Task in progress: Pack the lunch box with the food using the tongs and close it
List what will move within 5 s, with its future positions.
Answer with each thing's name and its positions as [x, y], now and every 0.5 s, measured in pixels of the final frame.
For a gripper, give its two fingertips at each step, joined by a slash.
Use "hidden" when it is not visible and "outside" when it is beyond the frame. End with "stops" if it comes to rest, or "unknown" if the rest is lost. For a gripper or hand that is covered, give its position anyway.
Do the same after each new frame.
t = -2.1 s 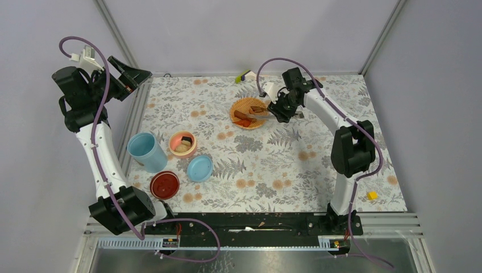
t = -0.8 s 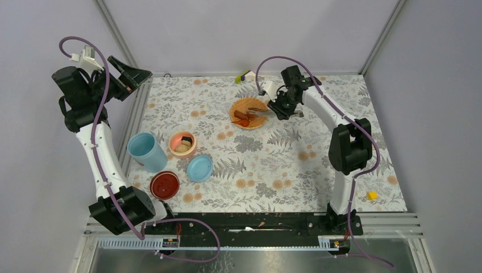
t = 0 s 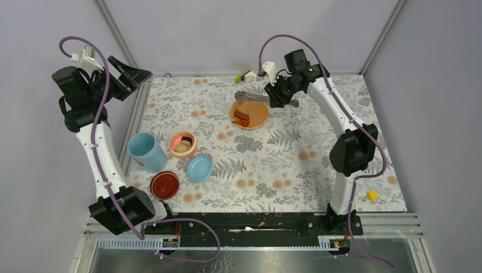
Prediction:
metal tongs: [264, 100] [220, 98] [200, 114] [184, 127] [170, 139] [172, 138] [172, 137] [179, 125] [211, 99] [246, 103] [265, 111]
brown meat slice: [240, 100] [189, 102] [168, 118] [153, 132] [141, 145] [143, 145] [146, 151] hidden hidden hidden hidden
robot's left gripper: [139, 82]/[150, 72] [140, 81]/[150, 71] [137, 74]/[148, 65] stops
robot's right gripper: [270, 106]/[273, 102] [231, 106]/[232, 101] [195, 134]/[195, 129] [184, 141]/[184, 136] [181, 145]/[182, 140] [182, 145]/[183, 138] [181, 144]/[183, 136] [187, 130]/[189, 123] [218, 107]/[222, 100] [258, 111]/[263, 106] [268, 119]/[273, 112]

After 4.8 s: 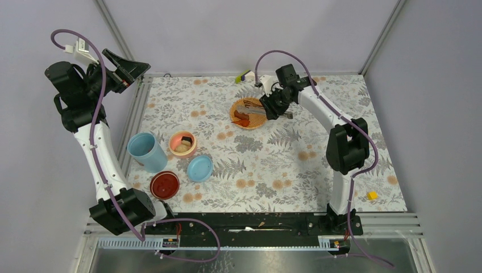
metal tongs: [264, 111] [265, 110] [263, 112] [261, 114] [260, 115] [260, 111] [254, 99] [220, 103] [188, 114] [176, 126] [165, 139]
brown sausage: [241, 115] [241, 115] [241, 115] [241, 115] [242, 113] [242, 111] [234, 98] [197, 103] [164, 116] [153, 131] [142, 145]
robot's right gripper: [268, 118]/[273, 113] [268, 117]/[273, 111] [265, 120]/[269, 114] [265, 122]/[270, 115] [265, 122]/[268, 116] [266, 116]/[269, 112] [260, 107]/[263, 103] [227, 96]/[230, 90] [193, 125]/[195, 119] [175, 144]/[176, 138] [174, 147]/[175, 141]

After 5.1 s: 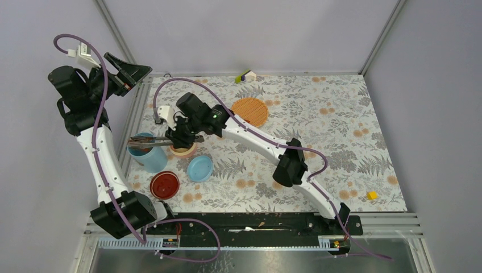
metal tongs: [163, 141] [165, 141] [172, 132] [192, 118] [225, 116] [251, 117] [263, 119] stops
robot's right gripper: [174, 148]/[175, 140] [175, 147]/[176, 139] [178, 144]/[180, 135] [200, 125]/[203, 117] [233, 126]/[237, 119] [258, 123]/[262, 117] [271, 127]/[275, 121] stops

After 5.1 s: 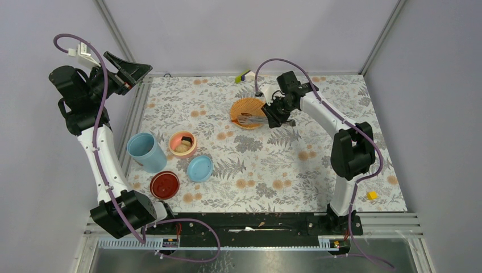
metal tongs: [265, 120] [264, 118] [266, 114] [254, 107] [227, 99] [193, 117] [179, 130] [173, 137] [171, 138] [171, 139] [182, 133]
red-orange drumstick: [240, 120] [240, 117] [240, 113] [226, 106] [194, 98] [161, 122] [149, 138] [143, 146] [142, 147] hidden hidden
robot's right gripper: [271, 127]/[274, 122] [270, 124]/[273, 120] [271, 121]/[275, 116] [266, 111]/[269, 107] [235, 107]/[238, 101] [196, 127]/[198, 121] [183, 142]/[184, 136] [183, 141]/[185, 134] [181, 144]/[182, 138] [180, 145]/[182, 136] [187, 145]/[189, 136]

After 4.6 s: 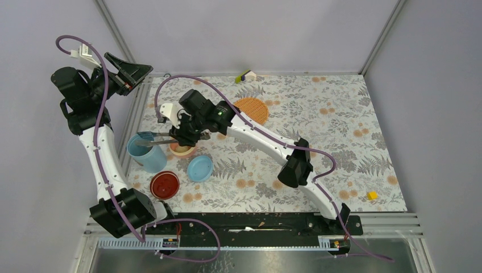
metal tongs: [171, 139] [184, 132] [221, 110] [261, 108] [272, 115] [272, 122] [274, 125] stops
robot's left gripper: [143, 75]/[151, 66] [143, 76]/[151, 66] [145, 76]/[153, 67] [159, 80]/[171, 74] [174, 99]/[189, 99] [171, 118]/[187, 123] [168, 128]/[184, 136] [167, 145]/[177, 161] [176, 167]/[175, 178] [178, 171]/[175, 176] [176, 174]/[176, 175]
robot's right gripper: [180, 145]/[182, 136] [191, 142]/[194, 133] [230, 113]/[234, 108] [267, 115]/[272, 111] [274, 124]/[280, 119] [275, 130]/[281, 124] [277, 135]/[283, 125] [273, 135]/[282, 121] [268, 122]/[278, 109] stops

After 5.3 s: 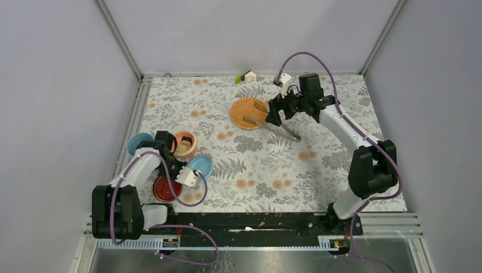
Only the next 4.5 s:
dark red round lid: [167, 188] [179, 162] [191, 137] [202, 122] [211, 138] [214, 144] [212, 139] stops
robot's left gripper: [175, 175]/[175, 175] [177, 150]/[177, 150] [189, 114]/[189, 114] [201, 115]/[201, 115] [212, 139]/[212, 139] [214, 144]/[214, 144] [211, 137]/[211, 137] stops
robot's right gripper: [266, 120]/[277, 108] [261, 118]/[272, 108] [256, 116]/[265, 110] [249, 113]/[258, 113] [231, 125]/[241, 127] [223, 129]/[234, 135] [219, 132]/[228, 139] [216, 133]/[221, 138] [213, 137]/[219, 143] [212, 136]/[221, 137]

